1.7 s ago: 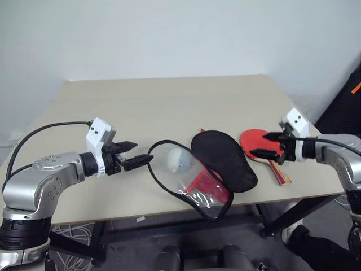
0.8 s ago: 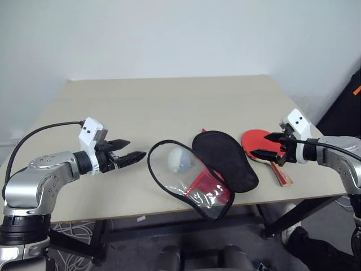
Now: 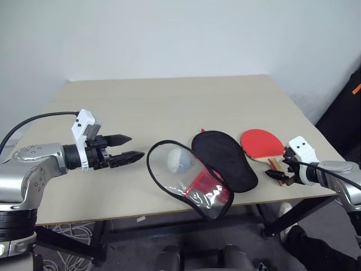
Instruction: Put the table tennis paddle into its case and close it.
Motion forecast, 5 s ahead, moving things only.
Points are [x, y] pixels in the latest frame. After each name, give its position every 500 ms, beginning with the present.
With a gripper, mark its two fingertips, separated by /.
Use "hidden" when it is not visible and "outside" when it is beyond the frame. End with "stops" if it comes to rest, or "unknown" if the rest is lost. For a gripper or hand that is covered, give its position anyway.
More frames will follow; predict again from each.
red table tennis paddle: [264, 150] [256, 140] [248, 129] [222, 134] [217, 153] [217, 153] [217, 153] [217, 153] [219, 154] stops
red and black paddle case: [203, 171] [202, 171] [201, 171] [201, 171] [201, 171] [201, 171] [203, 171] [218, 159] [223, 159] [225, 161] [225, 162]
left gripper: [132, 138]/[145, 154] [133, 139]/[145, 154] [134, 140]/[146, 155] [134, 142]/[146, 157] [134, 144]/[146, 159] [131, 147]/[143, 161] [151, 154]/[163, 167] [197, 137]/[211, 151] [211, 159]/[225, 173] [215, 186]/[230, 199] [217, 184]/[228, 193]
right gripper: [281, 161]/[265, 172] [272, 153]/[258, 160] [262, 146]/[252, 149] [240, 150]/[233, 154] [233, 162]/[229, 171] [231, 158]/[223, 169] [248, 127]/[232, 139] [263, 113]/[245, 126] [263, 114]/[245, 126] [259, 117]/[241, 130] [257, 118]/[240, 131]

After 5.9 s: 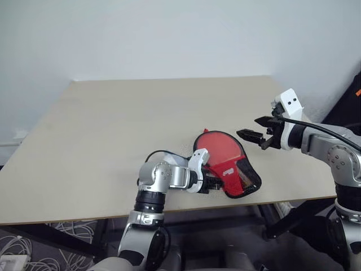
red table tennis paddle: [223, 155] [217, 162] [211, 175] [210, 180] stops
red and black paddle case: [226, 163] [220, 171] [214, 187] [213, 194] stops
blue plush zipper charm: [177, 166] [170, 169] [165, 174] [165, 174] [165, 175] [165, 176] [165, 176] [165, 176] [164, 176] [165, 172] [170, 164]
left gripper: [220, 180]/[224, 183] [210, 191]/[214, 194] [200, 209]/[203, 213] [190, 208]/[195, 213] [176, 187]/[183, 193] [161, 166]/[171, 172] [154, 159]/[163, 166] [153, 166]/[166, 174] [155, 171]/[169, 180] [160, 170]/[169, 176] [165, 160]/[171, 167]
right gripper: [254, 120]/[236, 132] [249, 121]/[232, 133] [245, 123]/[228, 135] [238, 130]/[223, 141] [224, 142]/[214, 149] [210, 154]/[206, 158] [202, 164]/[201, 166] [200, 166]/[198, 168] stops

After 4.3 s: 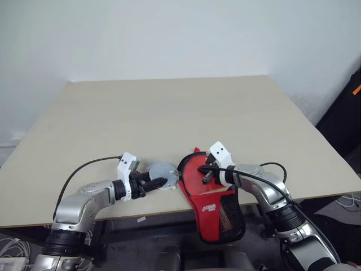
red table tennis paddle: [210, 180] [210, 180] [210, 180] [208, 179] [206, 178] [203, 173] stops
red and black paddle case: [212, 194] [212, 194] [212, 194] [210, 193] [207, 189] [204, 183] stops
blue plush zipper charm: [164, 176] [168, 167] [173, 159] [168, 152] [171, 141] [181, 128] [199, 126] [212, 136] [213, 137] [209, 132] [208, 130]
left gripper: [158, 174]/[168, 180] [163, 164]/[170, 171] [168, 155]/[172, 161] [164, 146]/[168, 152] [169, 133]/[172, 138] [184, 122]/[185, 128] [201, 120]/[202, 127] [214, 130]/[214, 137] [219, 129]/[217, 140] [197, 109]/[199, 124] [198, 127]/[200, 131]
right gripper: [199, 167]/[197, 169] [199, 167]/[197, 170] [199, 168]/[197, 170] [198, 169]/[196, 171] [197, 170]/[195, 172] [196, 170]/[195, 172] [196, 170]/[195, 172] [197, 170]/[195, 172] [195, 171]/[194, 173] [206, 170]/[199, 179] [222, 131]/[209, 145]

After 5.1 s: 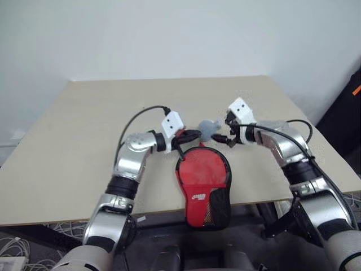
blue plush zipper charm: [208, 130] [200, 130] [200, 131] [200, 132] [199, 132] [196, 133] [201, 129] [213, 129] [232, 134] [249, 152] [254, 178]
left gripper: [199, 132]/[201, 134] [198, 166]/[200, 168] [195, 169]/[196, 171] [195, 170]/[196, 172] [197, 173]/[199, 175] [197, 173]/[199, 175] [201, 170]/[202, 172] [202, 167]/[204, 169] stops
right gripper: [225, 121]/[211, 136] [218, 115]/[209, 128] [209, 117]/[200, 130] [201, 120]/[193, 134] [200, 123]/[192, 135] [197, 124]/[197, 133] [204, 119]/[203, 128] [218, 118]/[216, 126] [241, 125]/[236, 133] [259, 146]/[252, 152] [264, 177]/[257, 183]

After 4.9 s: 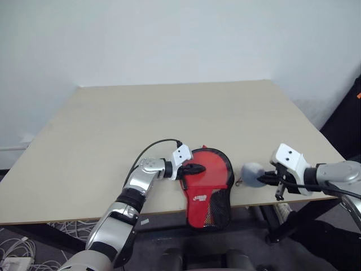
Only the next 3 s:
red table tennis paddle: [207, 176] [209, 178] [212, 180] [213, 180] [215, 181] [218, 180] [222, 179]
red and black paddle case: [208, 187] [209, 189] [211, 192] [213, 193] [215, 194] [218, 193] [221, 192]
blue plush zipper charm: [253, 175] [256, 190] [259, 204] [253, 210] [245, 215] [239, 228] [233, 239]
left gripper: [204, 167]/[206, 169] [204, 167]/[206, 169] [204, 167]/[205, 169] [206, 170]/[208, 172] [211, 175]/[212, 177] [215, 176]/[216, 179] [218, 175]/[220, 179]
right gripper: [263, 173]/[257, 179] [266, 191]/[260, 198] [270, 208]/[264, 216] [263, 215]/[257, 224] [253, 222]/[246, 231] [242, 234]/[240, 245] [229, 242]/[234, 257]

